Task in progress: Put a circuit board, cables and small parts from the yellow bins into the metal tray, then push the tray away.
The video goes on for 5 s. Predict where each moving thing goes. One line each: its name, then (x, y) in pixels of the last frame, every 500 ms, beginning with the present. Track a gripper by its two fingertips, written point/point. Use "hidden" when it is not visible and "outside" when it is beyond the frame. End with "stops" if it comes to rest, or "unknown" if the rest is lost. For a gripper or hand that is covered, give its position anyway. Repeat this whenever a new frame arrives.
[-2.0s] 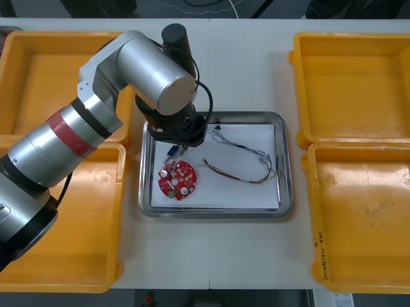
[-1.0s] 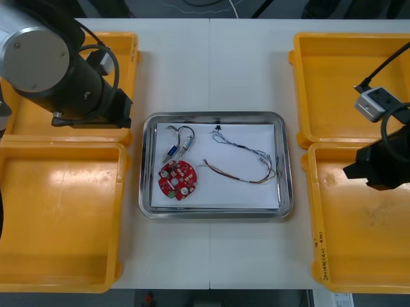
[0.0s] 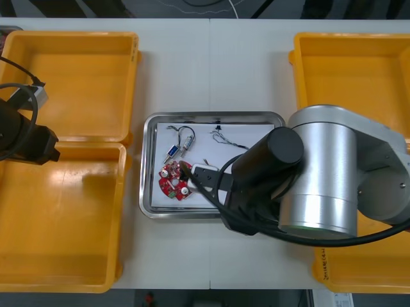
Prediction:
metal tray: (216, 165) (216, 165) (216, 165) (216, 165) (215, 164) (214, 158) (216, 140) (214, 122) (213, 105) (213, 88) (213, 73)
left gripper: (56, 161)/(59, 153) (40, 170)/(43, 162) (36, 178)/(39, 170) (38, 182)/(41, 174) stops
right gripper: (229, 219)/(228, 210) (221, 224)/(221, 216) (219, 226)/(219, 218) (216, 225)/(216, 217) (213, 222)/(213, 214) (211, 216)/(211, 208) (207, 197)/(208, 190) (201, 177)/(201, 170) (194, 157)/(195, 150) (192, 138)/(194, 131) (197, 123)/(199, 116)

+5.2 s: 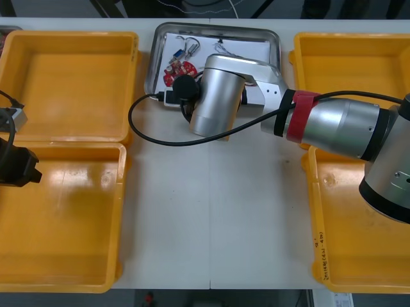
metal tray: (213, 67) (215, 59) stops
right gripper: (199, 117)/(201, 110) (208, 108)/(210, 101) (207, 106)/(210, 99) (208, 108)/(212, 101) (215, 124)/(219, 118) (238, 122)/(241, 114) (294, 128)/(293, 119) (357, 136)/(356, 127) (389, 156)/(388, 146) (404, 162)/(403, 152) (406, 164)/(405, 154)

